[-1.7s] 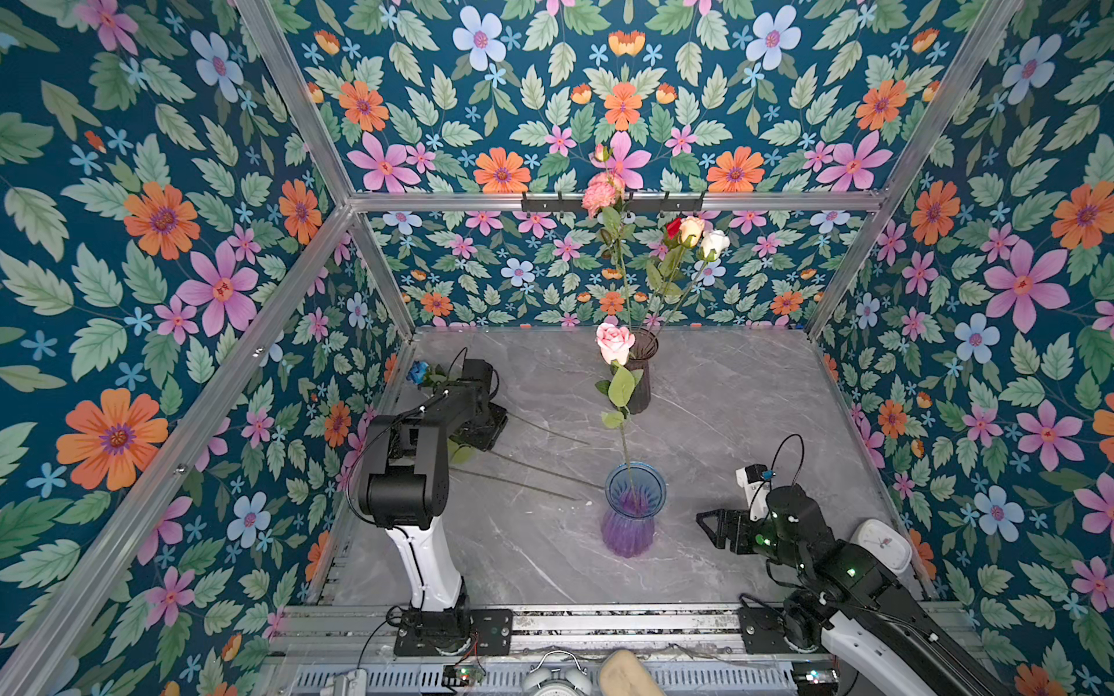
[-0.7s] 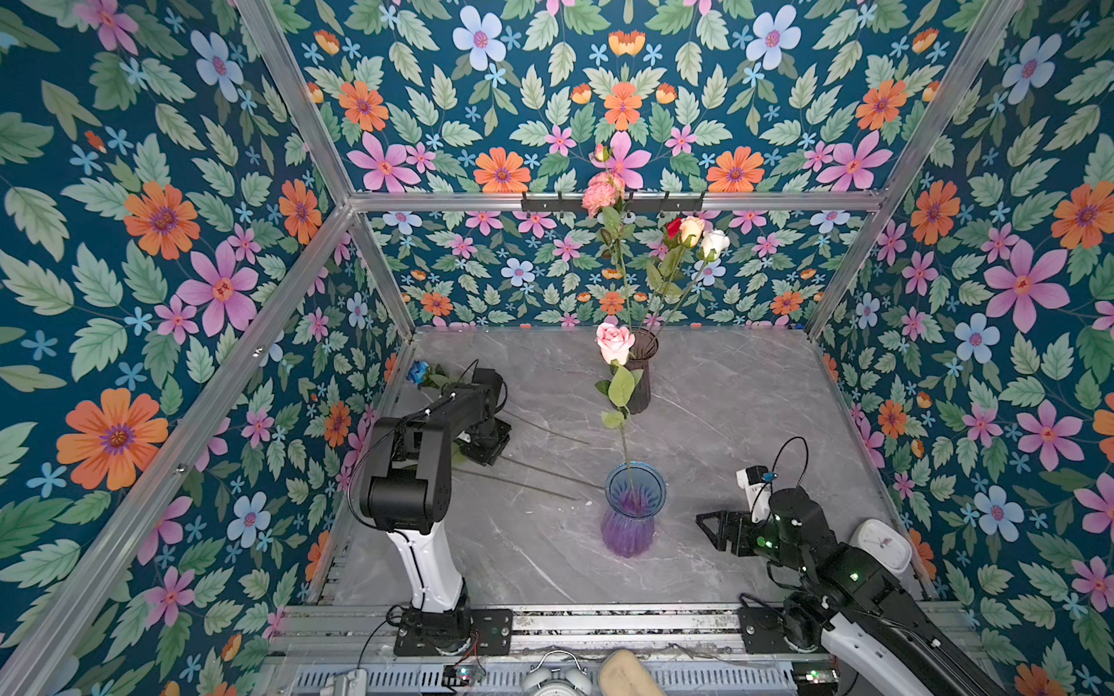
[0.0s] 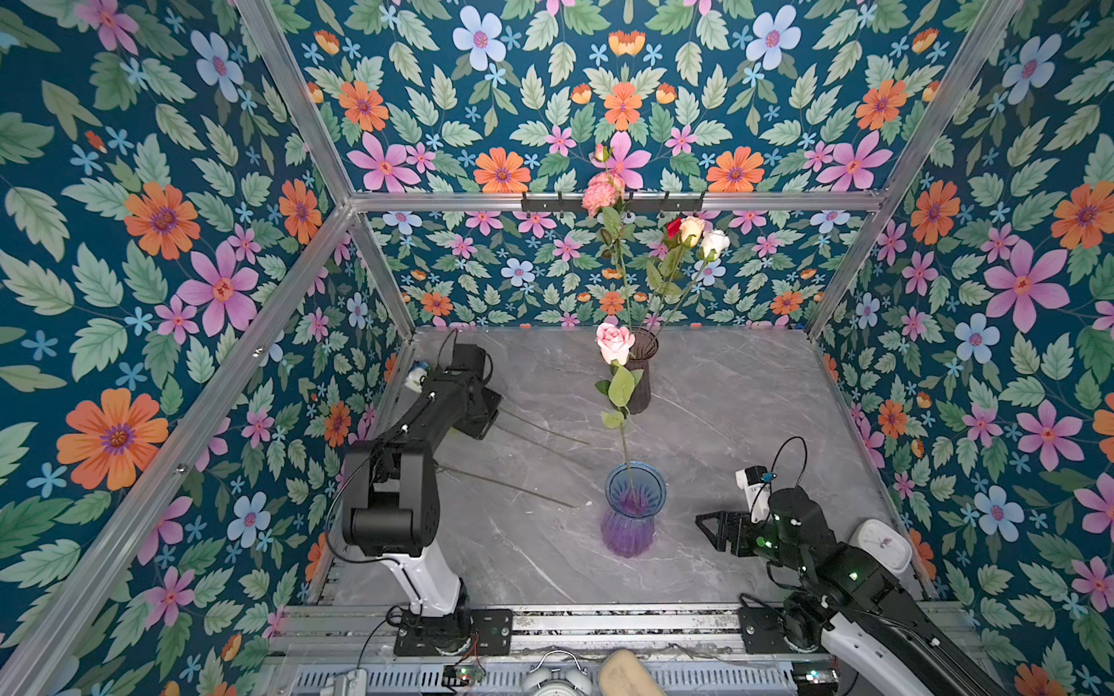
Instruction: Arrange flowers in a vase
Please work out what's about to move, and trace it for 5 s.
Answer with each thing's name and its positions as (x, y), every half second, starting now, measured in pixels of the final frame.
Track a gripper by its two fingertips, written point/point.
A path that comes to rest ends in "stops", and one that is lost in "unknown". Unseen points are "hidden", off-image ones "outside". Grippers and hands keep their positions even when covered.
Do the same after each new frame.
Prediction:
white rose: (486, 419) (459, 292) (475, 236) (520, 243) (580, 290) (637, 331) (667, 374) (653, 420) (627, 429) (596, 423) (599, 418)
robot's left gripper: (491, 423)/(491, 422) (482, 309)/(482, 309) (495, 254)/(496, 255) (561, 297)/(562, 297) (587, 322)/(587, 323) (645, 369)/(646, 370) (669, 410)/(669, 411) (643, 428)/(660, 456) (600, 428)/(622, 452) (476, 443)/(523, 434) (431, 478)/(457, 449)

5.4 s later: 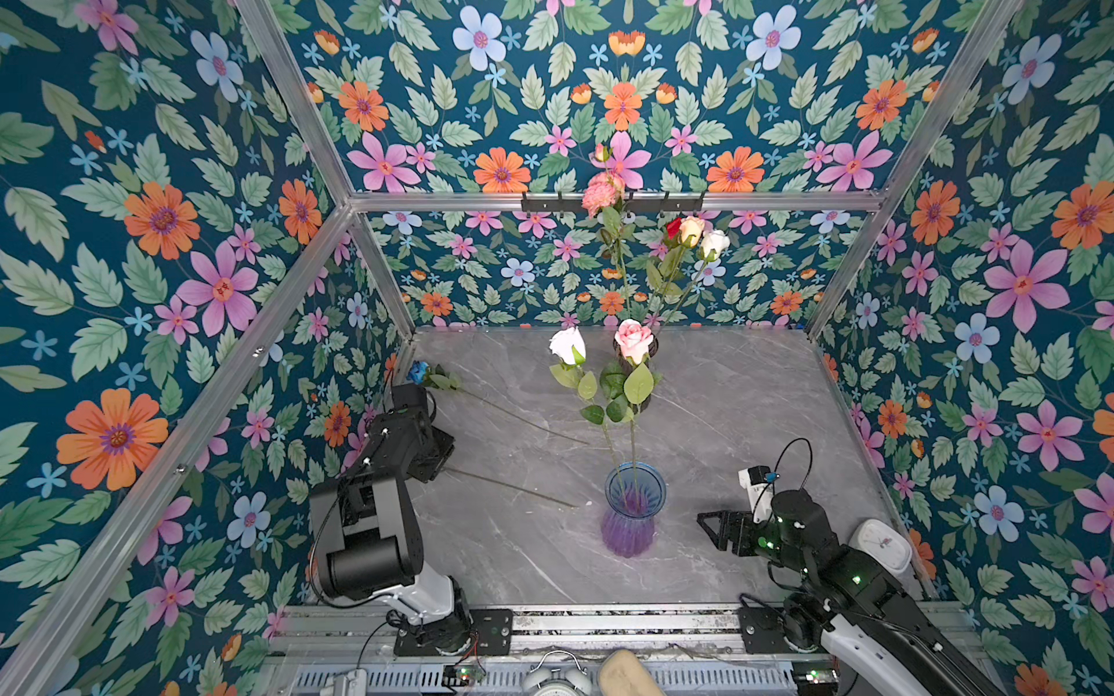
red rose: (460, 472) (460, 472) (460, 472) (448, 453) (405, 352) (397, 289) (446, 275) (527, 311) (603, 342) (630, 344) (624, 326)
robot's left gripper: (436, 471)/(445, 458) (451, 472)/(458, 460) (448, 477)/(456, 464) (453, 466)/(454, 465) (432, 358)/(432, 357) (451, 306)/(451, 306) (484, 303)/(484, 303) (543, 335)/(543, 336) (617, 364)/(618, 365) (640, 360)/(641, 360) (638, 355)/(639, 356)

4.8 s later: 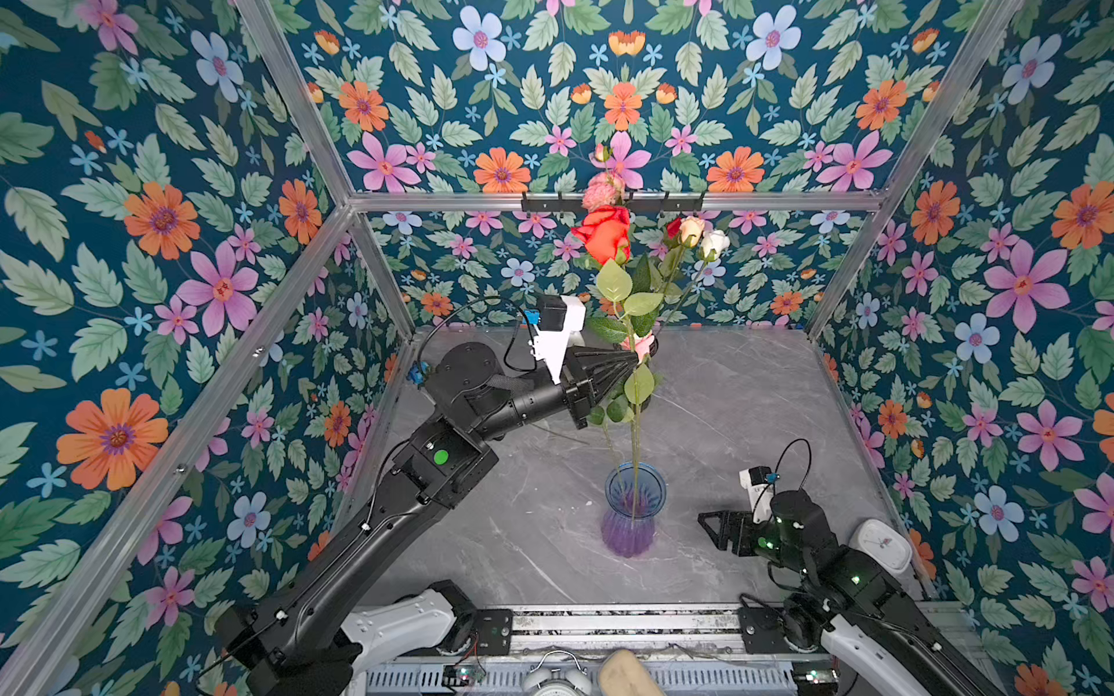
red rose: (625, 331) (623, 318) (633, 335) (642, 367) (625, 421) (615, 418) stops
robot's left gripper: (637, 356)/(638, 357) (637, 348)/(637, 348) (644, 349)/(644, 349) (650, 388)/(650, 389) (628, 406)/(645, 431) (571, 390)/(603, 414) (443, 404)/(473, 395) (454, 406)/(465, 397) (452, 391)/(463, 381) (466, 384)/(476, 378) (460, 397)/(469, 392)

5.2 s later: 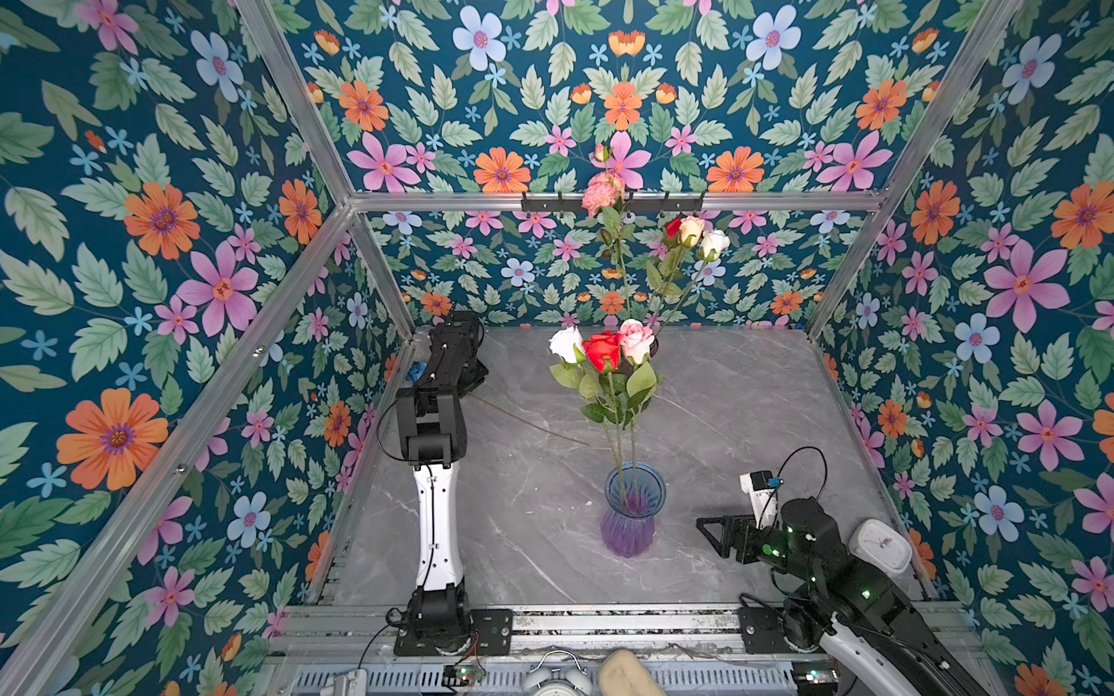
blue rose: (486, 402) (482, 405) (465, 358) (428, 343) (460, 308) (475, 339) (474, 353) (486, 355) (494, 352) (550, 347) (669, 324)
robot's left gripper: (460, 396)/(470, 390) (466, 401)/(466, 401) (442, 325)/(443, 324) (428, 322)/(428, 321) (479, 322)/(480, 323) (495, 342)/(495, 342) (494, 362)/(494, 362) (502, 364)/(502, 365) (506, 365)/(506, 366) (509, 356)/(515, 390) (500, 408)/(527, 415)
robot's right gripper: (697, 524)/(722, 521) (697, 524)/(722, 522) (695, 525)/(722, 524) (694, 505)/(725, 507) (712, 416)/(743, 406) (675, 451)/(673, 421) (616, 456)/(618, 422) (538, 406)/(539, 379) (513, 397)/(513, 382) (552, 385)/(552, 384) (680, 361)/(681, 360)

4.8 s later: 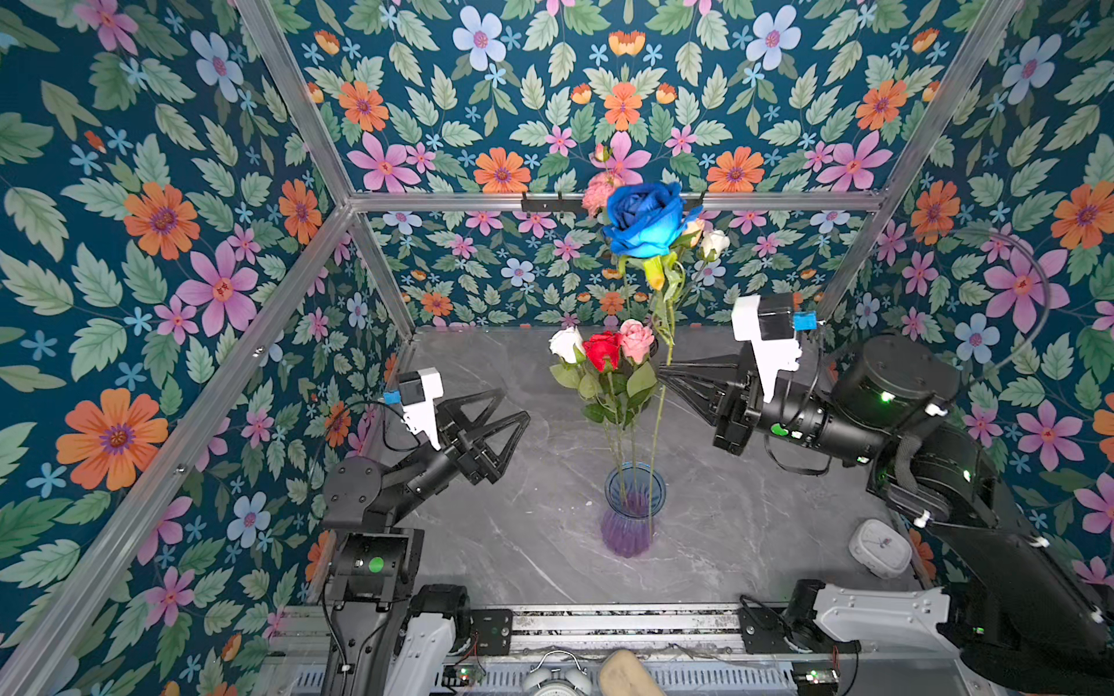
white rose: (599, 418) (599, 418) (599, 418) (599, 418) (599, 418) (599, 418) (599, 418) (599, 418) (614, 410) (660, 393) (710, 391)
red rose: (614, 418) (614, 418) (614, 418) (614, 418) (614, 418) (614, 418) (614, 418) (614, 418) (631, 410) (678, 383) (766, 376)
blue rose: (658, 331) (686, 313) (646, 359) (623, 402) (613, 410) (607, 414) (606, 414) (606, 414) (621, 409) (663, 403) (752, 418)
pink rose: (634, 411) (634, 411) (634, 411) (634, 411) (636, 411) (637, 411) (637, 411) (637, 411) (651, 408) (715, 371) (791, 336)
purple and blue glass vase: (632, 510) (632, 510) (632, 510) (632, 510) (632, 510) (632, 510) (632, 510) (632, 510) (638, 507) (686, 466) (729, 419)
robot's left gripper: (504, 391)/(527, 412) (502, 404)/(529, 408) (504, 402)/(531, 405) (506, 406)/(531, 407) (503, 413)/(528, 413) stops
robot's right gripper: (659, 367)/(660, 366) (684, 343)/(684, 342) (656, 382)/(657, 381) (641, 441)/(656, 422) (699, 454)/(731, 418) (677, 471)/(715, 456) (650, 474)/(668, 472) (647, 476)/(659, 475) (654, 481)/(656, 481) (691, 459)/(695, 459) (766, 407)/(769, 409)

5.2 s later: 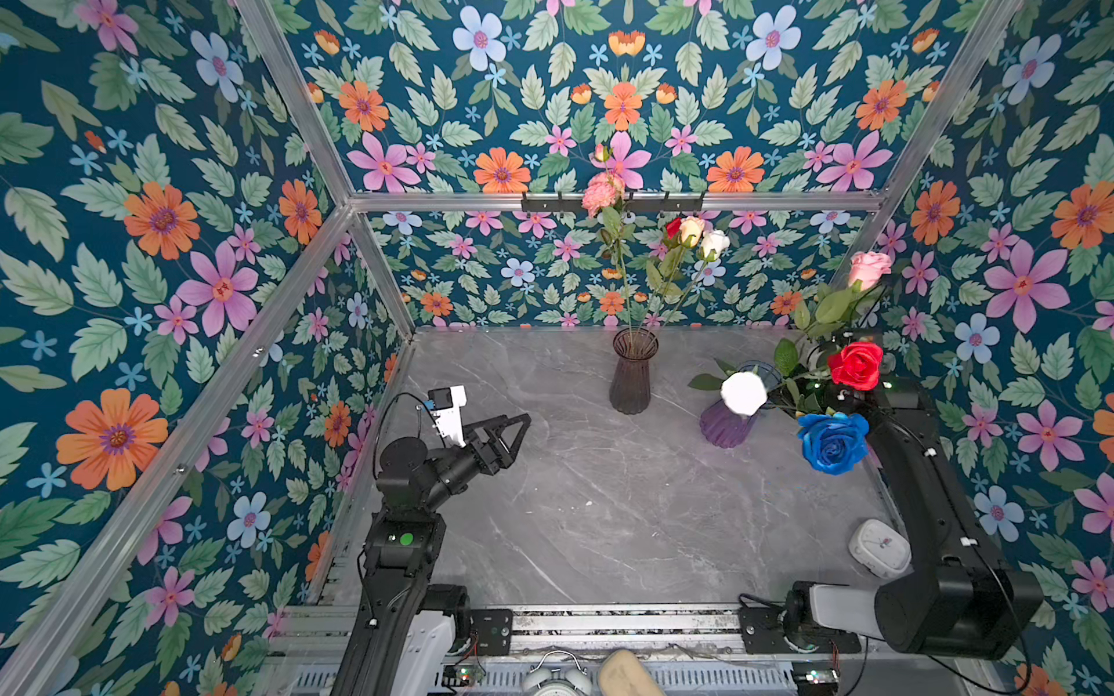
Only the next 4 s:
white rose: (728, 395) (728, 357) (708, 343) stops
red rose: (808, 381) (794, 353) (784, 346) (782, 343) (782, 341) (782, 346) (782, 367) stops
blue rose: (796, 428) (770, 393) (748, 374) (754, 370) stops
pink rose: (816, 329) (800, 304) (787, 298) stops
purple and blue glass vase: (738, 405) (744, 387) (741, 382) stops
robot's left gripper: (508, 418)/(529, 418) (506, 421)/(529, 423) (506, 422)/(529, 424) (505, 423)/(529, 425) (505, 422)/(529, 425) (505, 422)/(529, 425) (503, 422)/(529, 425) (484, 425)/(518, 423) (439, 460)/(478, 441)
robot's right gripper: (769, 393)/(772, 395) (772, 364)/(775, 366) (765, 367)/(767, 370) (762, 359)/(767, 363) (760, 349)/(772, 360) (769, 335)/(788, 356) (805, 348)/(822, 378) (818, 395)/(837, 426) (723, 454)/(771, 457)

